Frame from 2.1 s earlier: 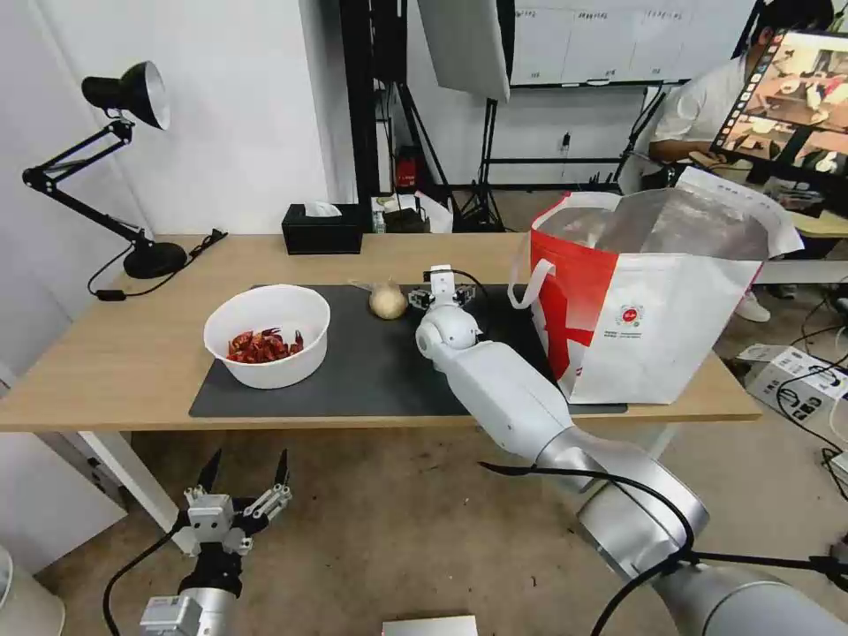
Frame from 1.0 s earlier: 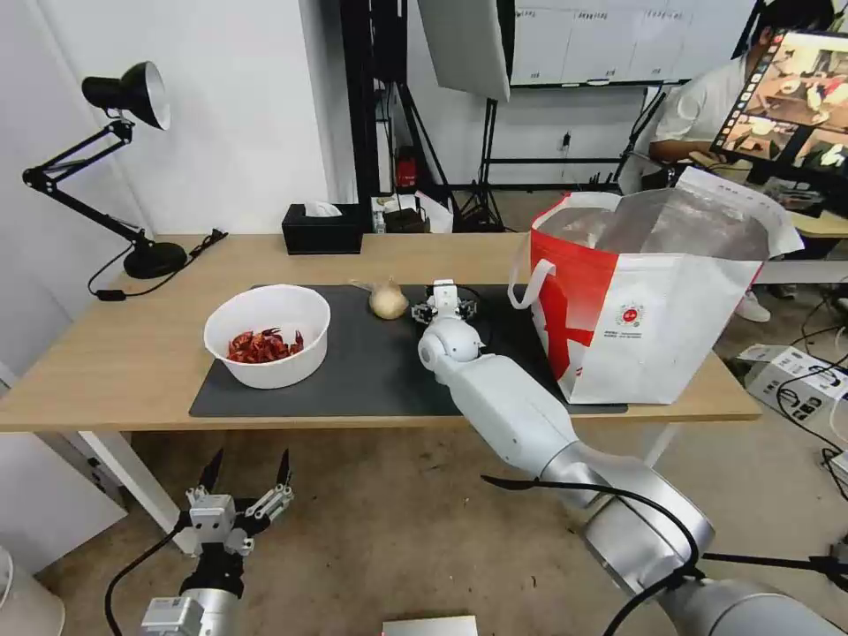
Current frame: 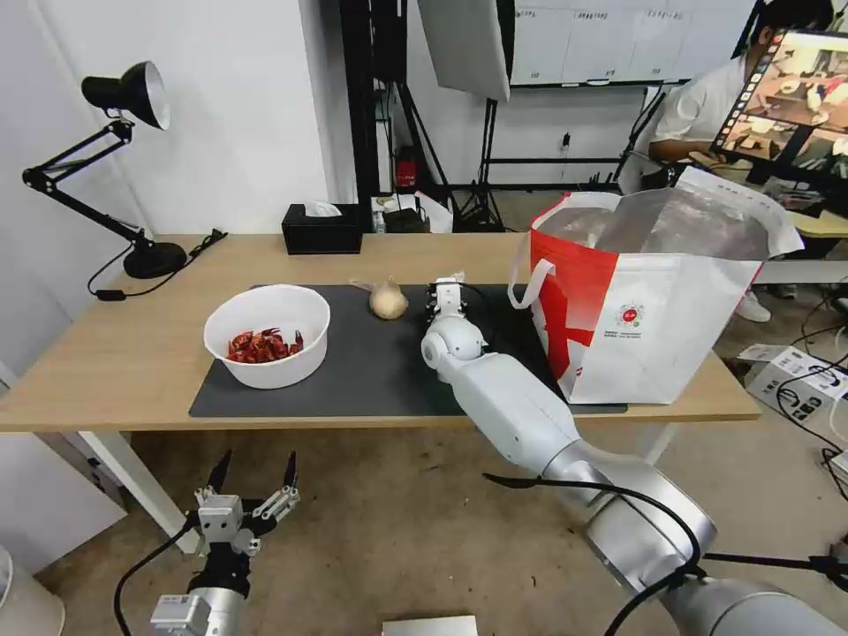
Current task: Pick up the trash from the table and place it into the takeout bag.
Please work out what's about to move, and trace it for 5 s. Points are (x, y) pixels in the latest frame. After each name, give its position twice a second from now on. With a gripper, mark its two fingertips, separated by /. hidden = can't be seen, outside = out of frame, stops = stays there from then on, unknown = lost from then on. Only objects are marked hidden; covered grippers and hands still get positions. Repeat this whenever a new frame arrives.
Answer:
crumpled white tissue: (449, 286) (450, 285) (453, 264) (461, 268) (521, 234) (588, 202) (667, 185) (692, 192) hidden hidden hidden
robot's left gripper: (228, 456)/(295, 455) (233, 458)/(299, 457) (234, 456)/(300, 455) (232, 457)/(298, 456) (235, 460)/(302, 459) (246, 464)/(312, 463) (259, 468)/(324, 467) (259, 466)/(325, 465) (256, 463)/(323, 462) (260, 457)/(326, 457) (269, 456)/(334, 457)
robot's right gripper: (446, 299)/(446, 299) (446, 298)/(445, 298) (450, 275)/(450, 275) (459, 284)/(459, 284) (479, 286)/(479, 286) (532, 242)/(532, 242) (648, 198)/(647, 198) (672, 196)/(644, 194) (681, 207)/(615, 203) (652, 210)/(584, 211) (609, 286)/(544, 299)

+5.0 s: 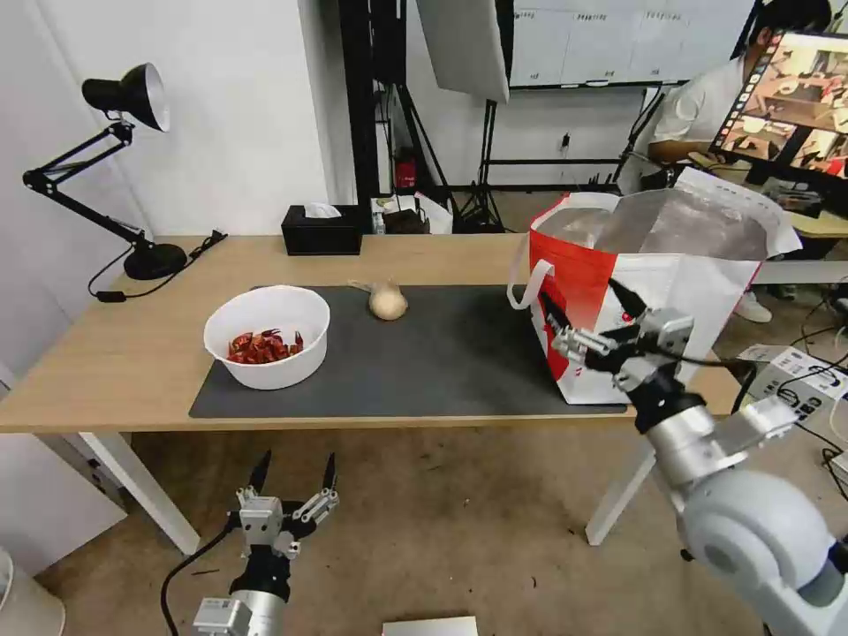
robot's left gripper: (269, 456)/(334, 457) (267, 454)/(331, 455) (264, 454)/(328, 455) (265, 458)/(329, 460) (267, 458)/(331, 460) (267, 458)/(331, 460) (249, 455)/(314, 455) (227, 453)/(293, 450) (214, 456)/(280, 451) stops
robot's right gripper: (609, 286)/(544, 299) (596, 364)/(533, 375) (583, 424)/(521, 436) (580, 457)/(519, 465) (578, 457)/(517, 466) (561, 438)/(501, 450) (498, 353)/(441, 378) (434, 281)/(381, 297) (408, 273)/(361, 284) (418, 285)/(375, 296) (413, 292)/(377, 302)

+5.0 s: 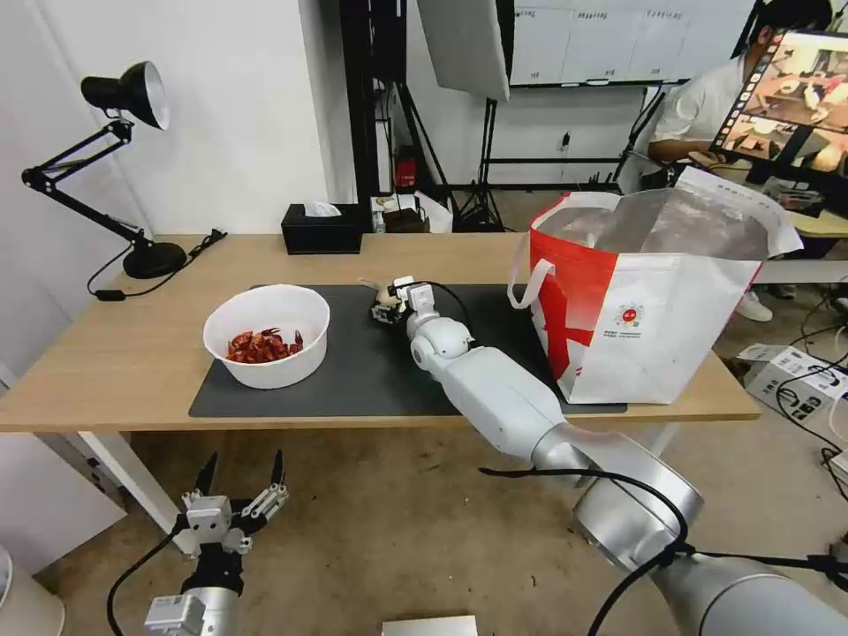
beige plastic-wrapped ball: (390, 299) (420, 264) (450, 229) (500, 195) (628, 163) (633, 174) hidden hidden hidden hidden hidden
robot's left gripper: (214, 459)/(281, 453) (211, 457)/(279, 452) (213, 454)/(282, 448) (218, 457)/(287, 451) (221, 455)/(290, 449) (220, 454)/(290, 450) (227, 456)/(297, 452) (230, 455)/(300, 451) stops
robot's right gripper: (413, 292)/(377, 302) (391, 298)/(379, 301) (403, 258)/(399, 260) (487, 195)/(481, 196) (627, 160)/(621, 160) (651, 175)/(610, 176) (668, 187)/(593, 191) (668, 199)/(593, 205) (670, 196)/(595, 201) (618, 198)/(547, 203) (552, 326)/(494, 346)

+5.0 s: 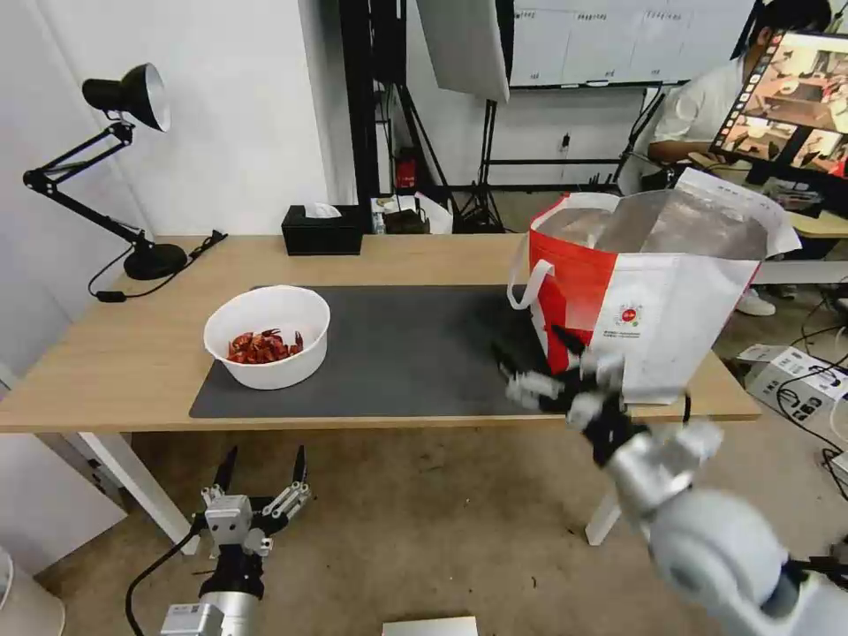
robot's left gripper: (234, 452)/(303, 449) (239, 457)/(308, 455) (245, 461)/(312, 460) (248, 463)/(315, 462) (215, 401)/(283, 399) (184, 327)/(249, 329) (194, 320)/(250, 317) (179, 343)/(232, 333) (200, 345)/(247, 328) (209, 346)/(244, 333) (221, 343)/(230, 340)
robot's right gripper: (552, 326)/(494, 346) (557, 446)/(500, 460) (560, 431)/(502, 444) stops

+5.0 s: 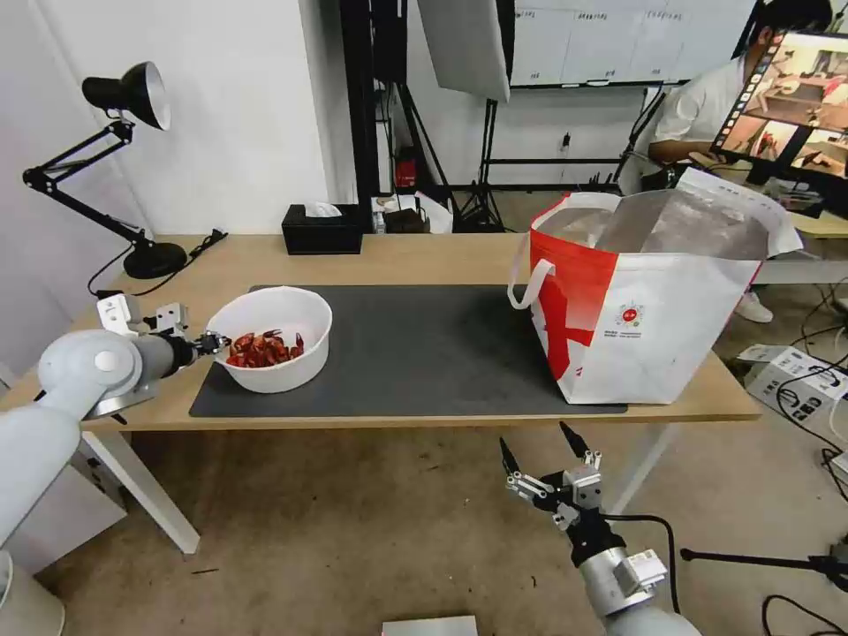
white bowl of crayfish shells: (270, 339) (290, 329) (342, 275) (407, 230) (470, 221) (539, 181) (602, 144) (623, 157) (625, 180) (635, 192) (643, 220)
robot's left gripper: (221, 343)/(230, 340) (236, 324)/(236, 324) (293, 249)/(293, 249) (358, 209)/(358, 209) (410, 204)/(410, 204) (468, 121)/(468, 121) (526, 130)/(526, 130) (550, 141)/(550, 141) (545, 155)/(545, 155) (558, 166)/(558, 166) (577, 191)/(577, 191)

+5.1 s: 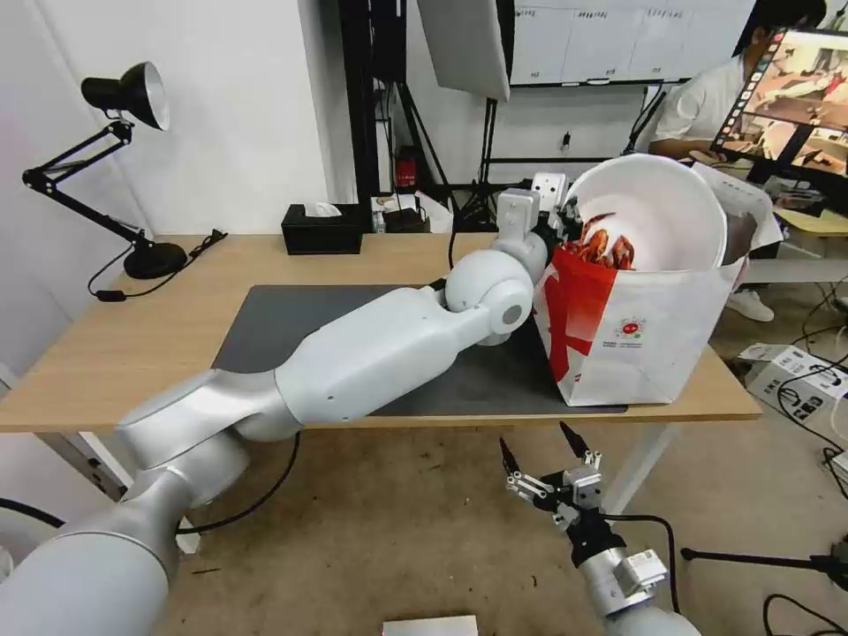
white bowl of crayfish shells: (644, 227) (621, 247) (598, 268) (590, 275) (586, 279) stops
robot's left gripper: (575, 201)/(576, 201) (579, 218)/(588, 220) (551, 221)/(594, 229) (491, 200)/(552, 207) (361, 235)/(417, 241) (258, 301)/(319, 306) (222, 368)/(289, 370) (197, 415)/(266, 410) (202, 446)/(270, 439) (206, 446)/(273, 440) unknown

